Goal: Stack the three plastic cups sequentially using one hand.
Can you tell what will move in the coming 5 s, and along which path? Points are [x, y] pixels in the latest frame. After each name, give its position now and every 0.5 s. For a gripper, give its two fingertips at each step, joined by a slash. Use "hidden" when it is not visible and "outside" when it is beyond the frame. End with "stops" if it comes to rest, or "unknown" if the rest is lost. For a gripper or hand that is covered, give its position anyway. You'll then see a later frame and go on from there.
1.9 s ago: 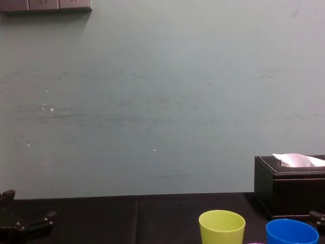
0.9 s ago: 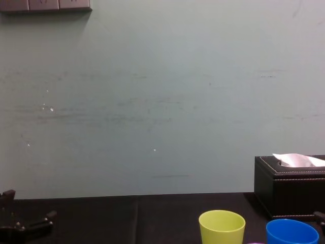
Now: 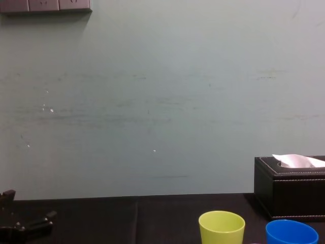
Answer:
purple plastic cup: [255, 243] [255, 243] [255, 243] [255, 243] [255, 243] [255, 243] [251, 239] [245, 219] [239, 199] [229, 177] [222, 185]
right gripper: outside outside outside outside outside outside outside outside [217, 182]/[252, 167] [210, 165]/[243, 152] [203, 174]/[235, 161]

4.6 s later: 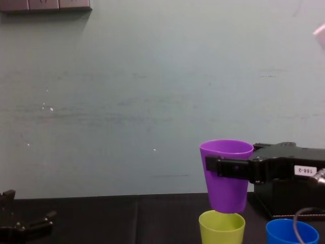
purple plastic cup: [227, 174] [221, 187] [219, 197] [219, 209] [219, 218] [219, 219] [223, 231] stops
right gripper: [208, 163]/[240, 150] [202, 176]/[234, 163] [201, 187]/[231, 173] [200, 200]/[230, 185] [201, 210]/[231, 194] [201, 211]/[231, 196] [198, 213]/[231, 195] [212, 191]/[247, 171] [268, 213]/[305, 191] outside outside

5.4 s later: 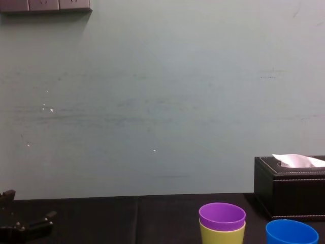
blue plastic cup: [291, 239] [291, 239] [291, 239] [291, 239] [290, 239] [288, 229] [282, 213] [258, 196] [235, 179] [227, 187] [224, 196]
right gripper: outside [279, 243]/[322, 242] [272, 243]/[312, 233] [265, 243]/[303, 229] [264, 243]/[300, 230] [265, 229]/[300, 215] [260, 205]/[295, 189] [237, 186]/[271, 173] [215, 167]/[247, 156] [207, 174]/[238, 163] [204, 184]/[236, 173]

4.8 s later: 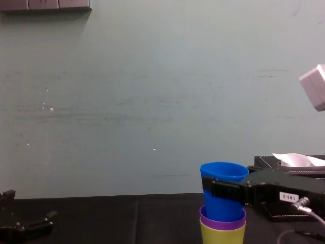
blue plastic cup: [224, 195] [224, 198] [222, 227] stops
right gripper: [204, 182]/[236, 171] [204, 186]/[236, 174] [207, 185]/[241, 171] [237, 173]/[275, 160] [254, 190]/[294, 177] [267, 214]/[309, 202] [266, 221]/[308, 209] stops

